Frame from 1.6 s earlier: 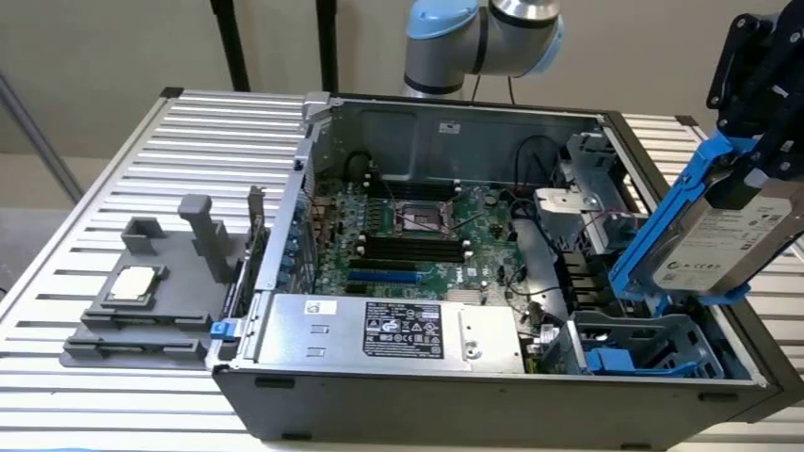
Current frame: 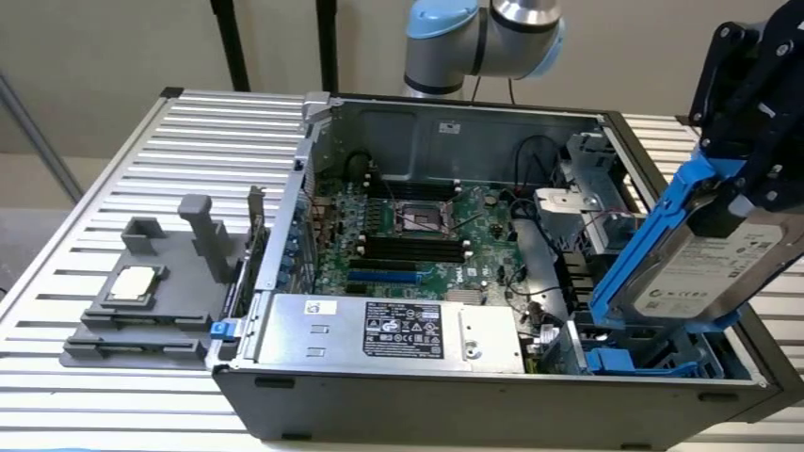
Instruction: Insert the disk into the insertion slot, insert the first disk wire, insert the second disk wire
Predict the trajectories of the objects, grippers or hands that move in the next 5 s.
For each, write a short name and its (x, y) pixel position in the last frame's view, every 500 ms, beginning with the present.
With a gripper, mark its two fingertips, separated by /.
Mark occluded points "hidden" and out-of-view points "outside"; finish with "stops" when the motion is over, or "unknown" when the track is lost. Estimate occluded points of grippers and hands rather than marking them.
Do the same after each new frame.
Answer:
hard disk in blue caddy: (703, 250) (701, 257) (698, 262) (696, 266) (695, 268) (693, 270) (692, 273) stops
gripper: (689, 204)/(707, 230) (688, 215)/(706, 242) (682, 220)/(700, 247) (681, 224)/(698, 251) (681, 227)/(699, 255) (680, 232)/(697, 260) (677, 236)/(694, 263) (676, 237)/(692, 264) stops

